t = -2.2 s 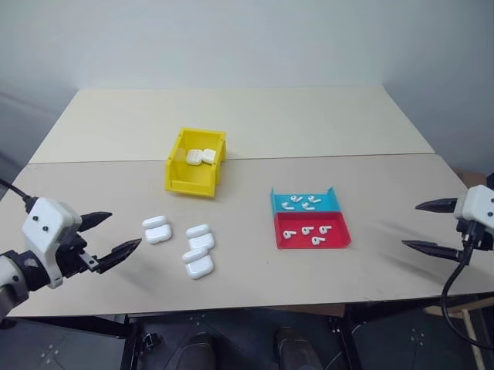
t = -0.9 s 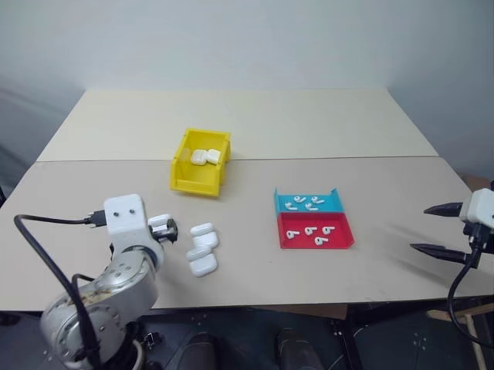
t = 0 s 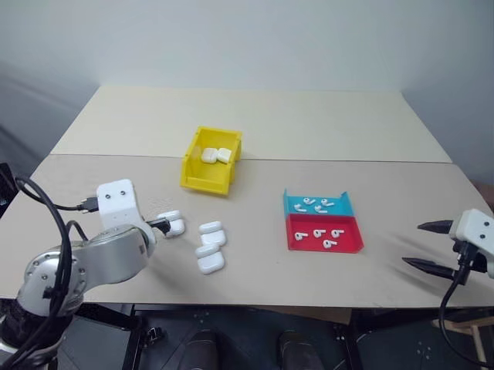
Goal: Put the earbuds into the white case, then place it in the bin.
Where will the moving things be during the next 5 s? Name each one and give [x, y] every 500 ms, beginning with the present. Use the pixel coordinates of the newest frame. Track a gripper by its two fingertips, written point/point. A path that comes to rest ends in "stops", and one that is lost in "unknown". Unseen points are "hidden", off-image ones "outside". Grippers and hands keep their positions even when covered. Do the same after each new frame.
white charging case: [171, 224] [171, 224] [171, 224] [171, 224] hidden hidden hidden hidden [173, 197] [185, 161] [198, 199]
left gripper: [134, 227]/[167, 226] [144, 227]/[175, 224] [155, 228]/[185, 224] [159, 230]/[191, 224] [161, 230]/[192, 225] [162, 230]/[194, 226] [161, 230]/[191, 225] [160, 230]/[187, 225] [162, 202]/[188, 201] [175, 161]/[205, 172] [189, 192]/[216, 213]
right gripper: [418, 227]/[401, 258] [420, 227]/[402, 258] [421, 228]/[403, 258] [420, 230]/[401, 259] [419, 230]/[400, 259] [419, 230]/[400, 259] [419, 230]/[400, 259] [419, 229]/[400, 258] [423, 216]/[402, 246] [414, 196]/[397, 227] [379, 210]/[371, 235]

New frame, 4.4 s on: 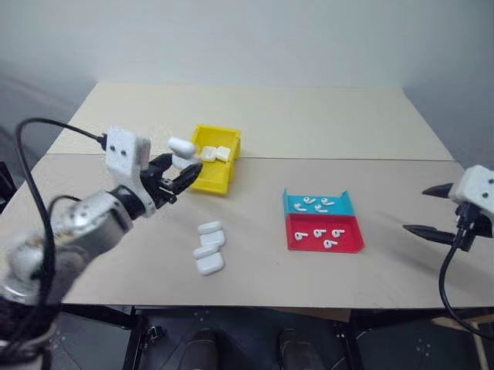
white charging case: [183, 153] [195, 191] [208, 229] [216, 251] [219, 252] [220, 250] [222, 249] [223, 249] [225, 244] [229, 226] [248, 212]
white earbud: [330, 244] [329, 243] [328, 242] [327, 242] [327, 242] [327, 242] [327, 242] [327, 242] [325, 229] [320, 174] [315, 159]
left gripper: [172, 155]/[202, 164] [186, 186]/[214, 205] [201, 217]/[226, 246] [209, 235]/[233, 271] [212, 235]/[236, 271] [213, 234]/[238, 268] [214, 234]/[240, 267] [215, 233]/[241, 266] [216, 229]/[242, 261] [222, 212]/[248, 244] [242, 196]/[265, 234]
right gripper: [421, 193]/[402, 226] [386, 207]/[376, 234] [351, 222]/[350, 241] [327, 228]/[330, 245] [325, 232]/[328, 245] [324, 234]/[326, 245] [325, 236]/[326, 245] [325, 238]/[326, 245] [324, 225]/[324, 232] [324, 164]/[320, 175] [320, 147]/[313, 159]

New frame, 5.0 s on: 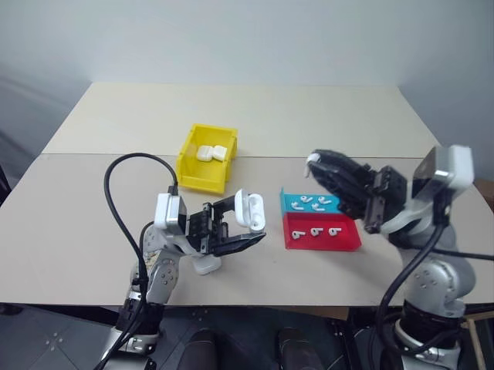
white charging case: [249, 211] [249, 211] [248, 211] [242, 219] [233, 232] [224, 244] [223, 246] [224, 245] [225, 244] stops
white earbud: [310, 163] [284, 176] [258, 190] [247, 203] [238, 218] [229, 233] [227, 236] [227, 234] stops
left gripper: [243, 195]/[266, 234] [242, 196]/[265, 234] [242, 196]/[264, 234] [236, 204]/[258, 242] [228, 215]/[248, 253] [220, 226]/[239, 264] [218, 229]/[239, 266] [218, 228]/[240, 264] [218, 227]/[242, 261] stops
right gripper: [315, 151]/[308, 163] [287, 165]/[281, 178] [259, 179]/[254, 194] [268, 179]/[263, 195] [288, 175]/[282, 193] [308, 171]/[302, 191] [308, 175]/[305, 193] [301, 186]/[299, 200] [293, 197]/[294, 208] stops

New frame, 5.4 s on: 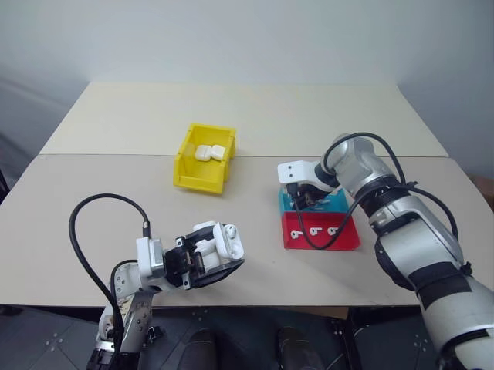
white charging case: [228, 243] [228, 242] [228, 242] [228, 240] [229, 229] [235, 216] [241, 206] [245, 209] [247, 212] stops
white earbud: [230, 231] [231, 230] [231, 230] [231, 229] [232, 218] [237, 206] [244, 196] [248, 200] [250, 202] stops
white earbud: [296, 206] [294, 205] [293, 204] [291, 204] [309, 152] [332, 134] [309, 182] [274, 202] [257, 211] [257, 213] [257, 216]
left gripper: [221, 226]/[245, 261] [221, 225]/[245, 259] [221, 225]/[245, 259] [221, 224]/[245, 257] [221, 214]/[247, 246] [227, 202]/[253, 233] [233, 192]/[258, 225] [237, 196]/[261, 229] [239, 198]/[263, 231] [241, 199]/[264, 233] [243, 200]/[265, 234]
right gripper: [291, 200]/[294, 209] [291, 200]/[293, 208] [289, 200]/[292, 208] [289, 200]/[291, 207] [309, 149]/[305, 157] [334, 130]/[325, 140] [312, 176]/[302, 190] [276, 195]/[269, 210] [258, 204]/[253, 219] [258, 206]/[253, 220] [259, 209]/[253, 224]

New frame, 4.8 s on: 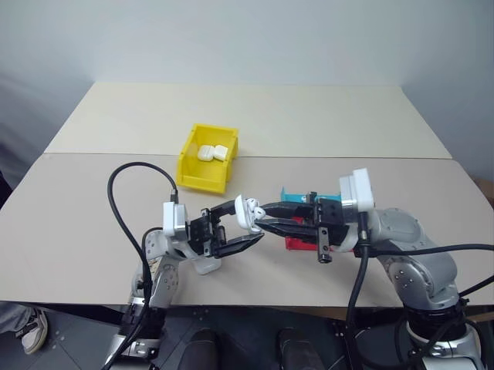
white charging case: [249, 214] [250, 214] [250, 212] [251, 206] [265, 198] [277, 197] [278, 199] [275, 198] [275, 199] stops
white earbud: [252, 205] [253, 205] [253, 202] [252, 197] [266, 189] [278, 188] [279, 190] [277, 190] [277, 190] stops
white earbud: [258, 214] [256, 218] [257, 218] [258, 213] [272, 204] hidden hidden [281, 203] [281, 204] stops
left gripper: [242, 200]/[265, 234] [244, 200]/[266, 234] [243, 198]/[266, 231] [244, 193]/[267, 224] [258, 186]/[280, 215] [270, 184]/[291, 214] [271, 186]/[292, 216] [268, 186]/[289, 216] [268, 187]/[288, 217] [270, 189]/[289, 218] [271, 191]/[289, 220]
right gripper: [259, 207]/[254, 222] [258, 211]/[252, 226] [255, 208]/[251, 232] [276, 193]/[273, 214] [281, 184]/[280, 193] [268, 195]/[268, 199] [270, 199]/[269, 202] [283, 191]/[283, 195] [286, 190]/[285, 194] [281, 193]/[280, 197] [276, 197]/[276, 201]

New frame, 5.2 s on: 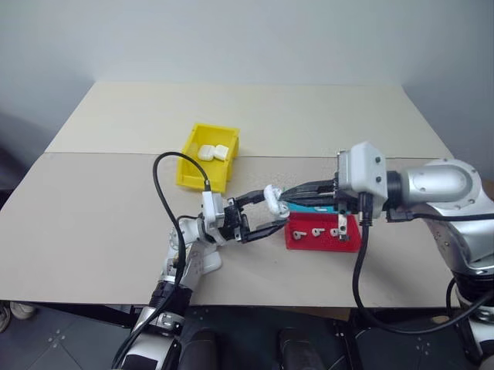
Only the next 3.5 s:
white charging case: [276, 202] [277, 201] [283, 204] [283, 207] [243, 134] [185, 119] [202, 162] [201, 170]
left gripper: [270, 190]/[289, 220] [270, 189]/[291, 219] [276, 190]/[296, 221] [276, 191]/[293, 223] [230, 129]/[257, 146] [175, 124]/[198, 125] [190, 150]/[222, 147] [178, 133]/[208, 144]
right gripper: [279, 195]/[279, 199] [278, 177]/[277, 180] [248, 203]/[248, 207] [263, 204]/[262, 208] [306, 143]/[306, 146] [315, 155]/[314, 158] [317, 161]/[316, 164] [337, 209]/[337, 212]

